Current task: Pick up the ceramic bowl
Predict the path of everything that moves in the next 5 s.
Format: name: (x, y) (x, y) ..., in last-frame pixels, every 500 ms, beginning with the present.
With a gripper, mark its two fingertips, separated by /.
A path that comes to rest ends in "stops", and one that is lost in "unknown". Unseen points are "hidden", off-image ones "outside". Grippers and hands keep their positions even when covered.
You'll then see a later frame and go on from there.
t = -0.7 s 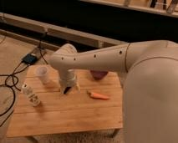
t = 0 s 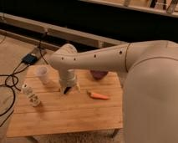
robot's right gripper: (62, 94)/(80, 92) (62, 94)/(80, 92) (62, 94)/(80, 92) (62, 94)/(80, 92) (64, 94)/(82, 92) (71, 90)/(87, 88) (79, 82)/(94, 80) (84, 78)/(99, 75) (89, 75)/(102, 72) (89, 75)/(102, 72) (89, 75)/(101, 71)

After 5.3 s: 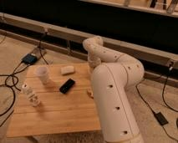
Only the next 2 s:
robot's right gripper: (89, 76)/(100, 72) (88, 78)/(99, 74) (92, 77)/(94, 76) (92, 76)/(93, 75) (90, 72)/(91, 72)

